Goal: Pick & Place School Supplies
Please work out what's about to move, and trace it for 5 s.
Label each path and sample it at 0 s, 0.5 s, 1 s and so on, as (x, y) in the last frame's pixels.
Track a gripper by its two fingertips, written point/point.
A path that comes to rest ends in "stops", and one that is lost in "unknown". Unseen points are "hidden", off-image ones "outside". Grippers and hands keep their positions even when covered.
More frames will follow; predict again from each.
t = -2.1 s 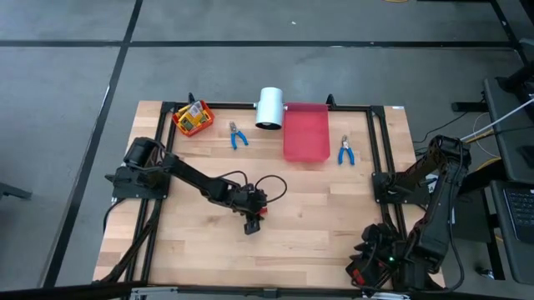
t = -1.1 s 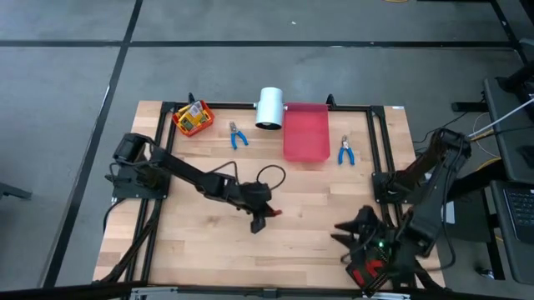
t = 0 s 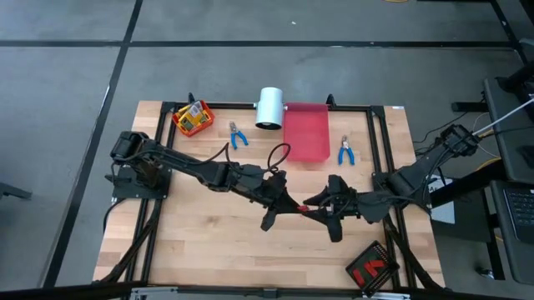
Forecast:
small red stick: (300, 208) (301, 208) (302, 208) (302, 208) (323, 227) (357, 257) (362, 260) (367, 264) stops
robot's left gripper: (301, 210)/(301, 211) (301, 211)/(301, 212) (302, 210)/(301, 211) (302, 207)/(302, 209) (297, 177)/(296, 191) (271, 166)/(273, 177) (259, 159)/(265, 171) (246, 158)/(253, 168) (246, 157)/(253, 167) (249, 169)/(255, 179) (251, 169)/(258, 178)
robot's right gripper: (302, 212)/(304, 202) (301, 214)/(304, 204) (303, 211)/(304, 207) (303, 210)/(303, 209) (313, 219)/(313, 218) (373, 270)/(373, 269) (381, 279)/(385, 269) (375, 275)/(381, 265) (370, 268)/(376, 259) (334, 188)/(343, 183) (351, 164)/(360, 164)

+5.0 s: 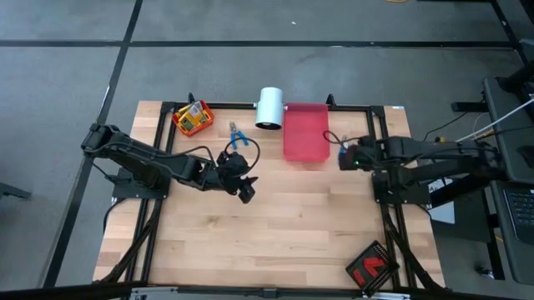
blue-handled pliers: (345, 151) hidden hidden (345, 151) (345, 141) (339, 126) (324, 122) (310, 117) (309, 122) (308, 128) (309, 128)
robot's left gripper: (251, 169)/(258, 178) (256, 170)/(262, 179) (260, 173)/(265, 182) (261, 176)/(266, 186) (260, 172)/(265, 181) (260, 170)/(265, 180) (260, 171)/(265, 181) (260, 171)/(265, 180) (244, 154)/(252, 157) (231, 141)/(240, 143) (230, 148)/(240, 149)
robot's right gripper: (351, 164)/(360, 164) (348, 159)/(357, 159) (349, 158)/(359, 158) (350, 160)/(358, 160) (363, 157)/(365, 157) (338, 140)/(340, 140) (315, 125)/(317, 125) (314, 128)/(316, 128) (306, 120)/(317, 119) (312, 131)/(319, 129) (312, 147)/(319, 144)

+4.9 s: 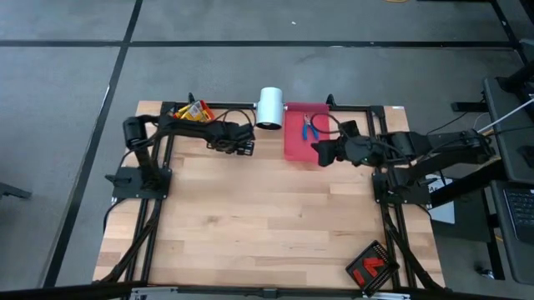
blue-handled pliers: hidden hidden hidden (291, 168) (307, 134) (309, 135) hidden hidden (309, 145) stops
robot's left gripper: (229, 148)/(239, 150) (229, 143)/(238, 143) (241, 164)/(242, 164) (285, 170)/(286, 171) (304, 135)/(305, 135) (299, 140)/(300, 141) (296, 141)/(297, 141) (294, 145)/(296, 145) (299, 140)/(305, 142) (324, 141)/(327, 146) (285, 154)/(286, 158)
robot's right gripper: (312, 144)/(319, 141) (312, 153)/(319, 150) (314, 160)/(320, 157) (320, 170)/(325, 167) (323, 170)/(329, 167) (324, 174)/(329, 170) (325, 174)/(329, 170) (324, 174)/(329, 170) (324, 175)/(329, 171) (327, 179)/(331, 174) (328, 180)/(332, 175)

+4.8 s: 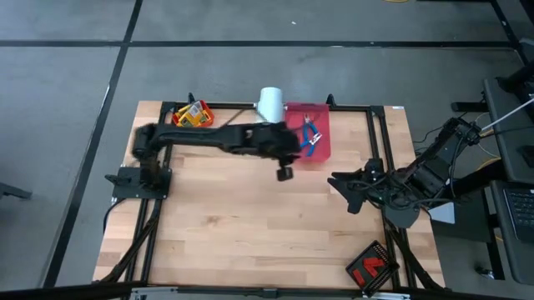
robot's left gripper: (301, 154)/(302, 159) (254, 152)/(254, 156) (232, 157)/(233, 160) (220, 164)/(220, 168) (214, 158)/(214, 161) stops
robot's right gripper: (328, 180)/(332, 175) (328, 182)/(331, 175) (339, 172)/(342, 165) (341, 170)/(346, 162) (329, 184)/(333, 176) (287, 227)/(288, 217) (275, 170)/(272, 158) (321, 172)/(319, 161) (333, 173)/(331, 161) (342, 175)/(339, 164) (337, 175)/(336, 164)

